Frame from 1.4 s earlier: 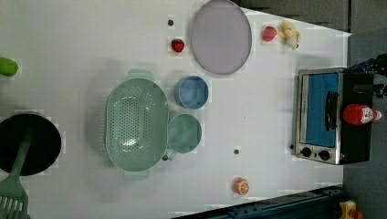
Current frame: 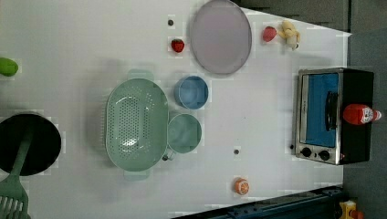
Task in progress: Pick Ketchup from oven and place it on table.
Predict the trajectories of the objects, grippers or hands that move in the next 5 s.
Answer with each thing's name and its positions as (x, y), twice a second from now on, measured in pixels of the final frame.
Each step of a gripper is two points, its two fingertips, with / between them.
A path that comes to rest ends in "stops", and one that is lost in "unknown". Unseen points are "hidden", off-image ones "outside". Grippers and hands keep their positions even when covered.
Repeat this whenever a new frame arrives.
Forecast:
red ketchup bottle: (360, 114) (360, 114) (361, 115) (362, 115) (373, 112) hidden (369, 75) (315, 94) (274, 108) (259, 111) (252, 115)
black robot gripper: outside (373, 107)/(375, 132) (364, 105)/(370, 130) (362, 104)/(366, 127) (361, 104)/(363, 126) outside (360, 67)/(383, 91) (306, 88)/(327, 108) (264, 104)/(282, 120) (248, 108)/(266, 123) (267, 103)/(280, 123)

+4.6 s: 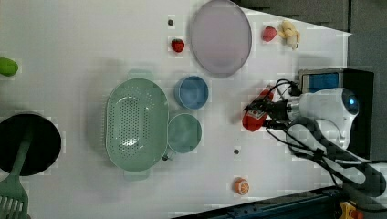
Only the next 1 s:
black robot gripper: (246, 109)/(264, 123) (273, 101)/(286, 122) (319, 84)/(328, 111)

